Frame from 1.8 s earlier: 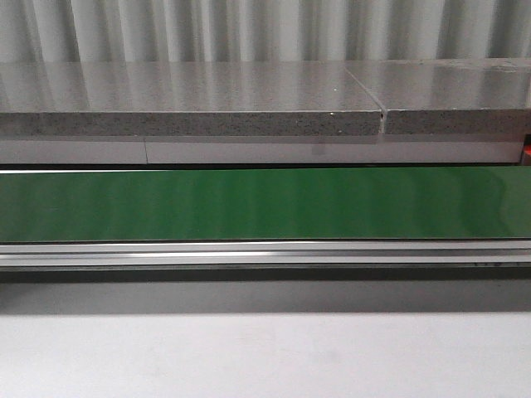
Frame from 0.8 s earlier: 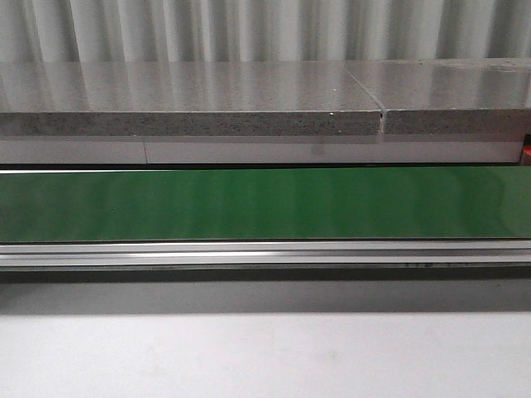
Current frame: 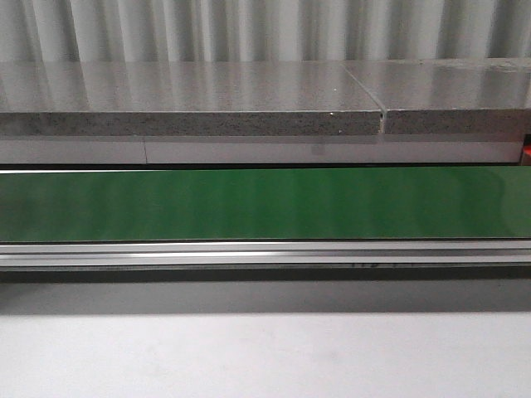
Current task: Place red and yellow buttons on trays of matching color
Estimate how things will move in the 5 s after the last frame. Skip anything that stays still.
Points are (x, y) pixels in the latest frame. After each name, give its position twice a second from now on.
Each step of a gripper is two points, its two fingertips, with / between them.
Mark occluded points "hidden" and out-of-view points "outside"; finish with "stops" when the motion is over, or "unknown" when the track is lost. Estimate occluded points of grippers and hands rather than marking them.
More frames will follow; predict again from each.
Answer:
red mushroom push button: hidden hidden hidden (3, 181) (20, 172) (49, 171) (76, 171) (99, 171) (127, 171) (155, 171) (184, 171)

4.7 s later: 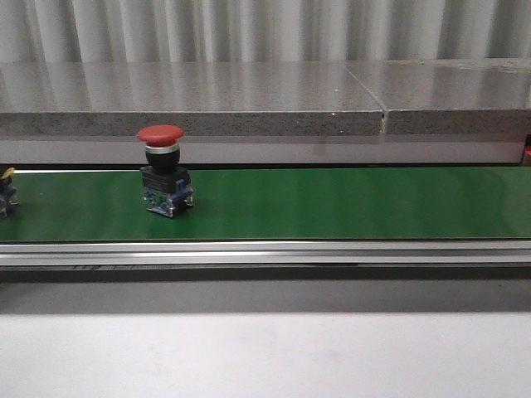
red mushroom push button: (165, 171) (197, 171) (221, 170) (249, 170) (279, 169) (303, 168) (327, 166) hidden hidden hidden hidden
yellow mushroom push button: (3, 186) (15, 174) (37, 174) (65, 173) (96, 172) (123, 172) (149, 172) (175, 172) (202, 172) (232, 171) (259, 171)
robot's right gripper: outside outside outside outside (387, 103)/(443, 94) (333, 156)/(377, 142) (328, 163)/(352, 155) (446, 90)/(478, 86) outside outside outside

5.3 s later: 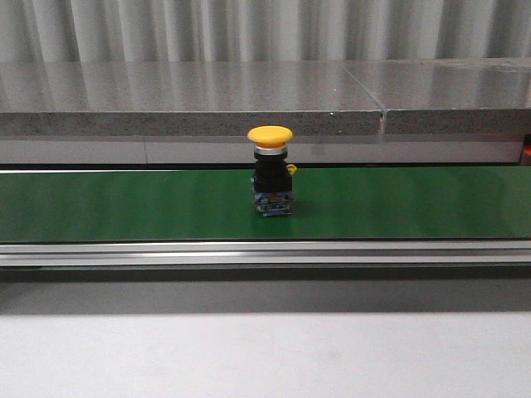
yellow mushroom push button: (272, 171) (300, 171) (331, 170) (358, 170) (388, 169) (410, 167) (412, 157) hidden hidden hidden hidden
robot's right gripper: outside outside outside outside (457, 135)/(510, 128) (408, 168)/(440, 163) (426, 136)/(457, 134) outside outside outside outside

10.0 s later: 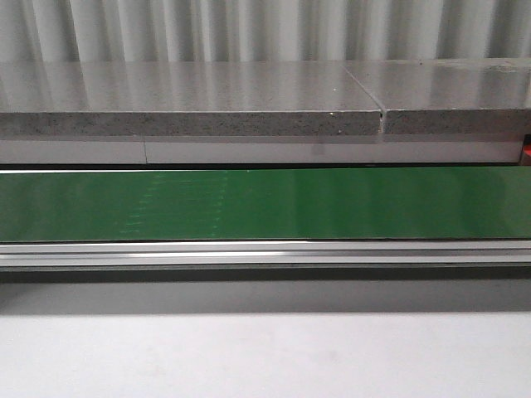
red mushroom push button: hidden hidden hidden hidden hidden hidden hidden hidden hidden (2, 189) (10, 173)

